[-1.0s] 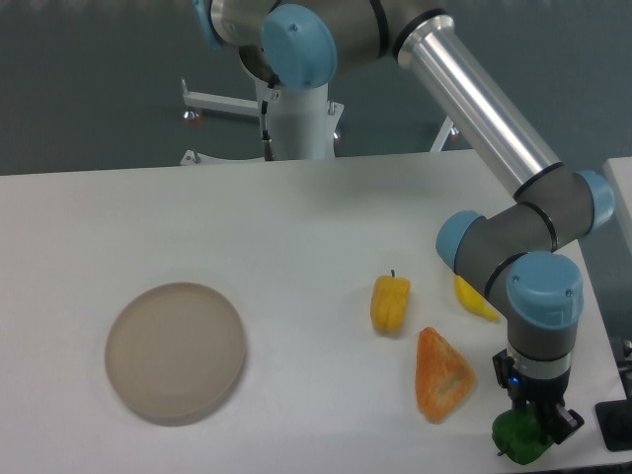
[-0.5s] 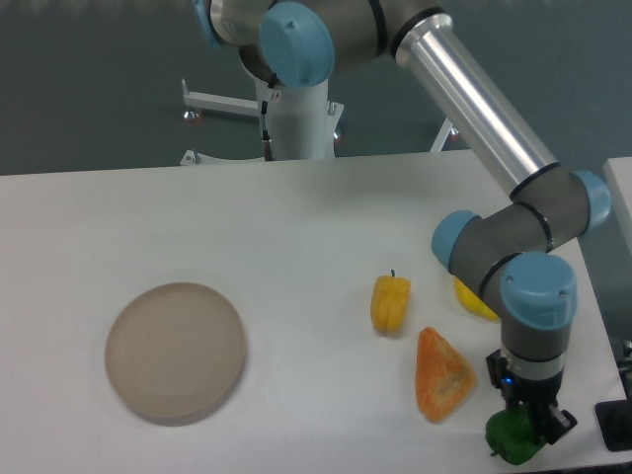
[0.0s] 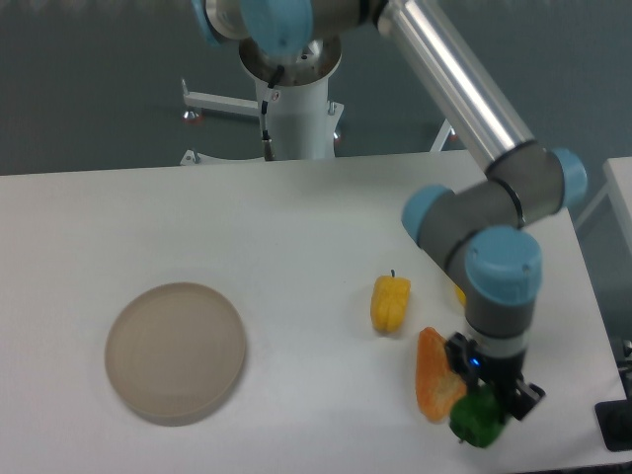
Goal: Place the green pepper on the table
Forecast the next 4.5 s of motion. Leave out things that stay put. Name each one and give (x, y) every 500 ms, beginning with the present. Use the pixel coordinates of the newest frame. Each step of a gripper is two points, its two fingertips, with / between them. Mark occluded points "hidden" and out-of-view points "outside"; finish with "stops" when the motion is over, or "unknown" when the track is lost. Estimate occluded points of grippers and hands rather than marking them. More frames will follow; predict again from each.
green pepper: (478, 418) (408, 343) (346, 308) (308, 298) (300, 299) stops
gripper: (502, 414)/(486, 402) (428, 333)/(412, 325) (353, 293)/(338, 286) (311, 292)/(297, 284) (308, 295)/(294, 288) (309, 296)/(297, 288) (314, 299)/(293, 285) (329, 303)/(287, 276) (361, 299)/(315, 274) (422, 293)/(374, 267)

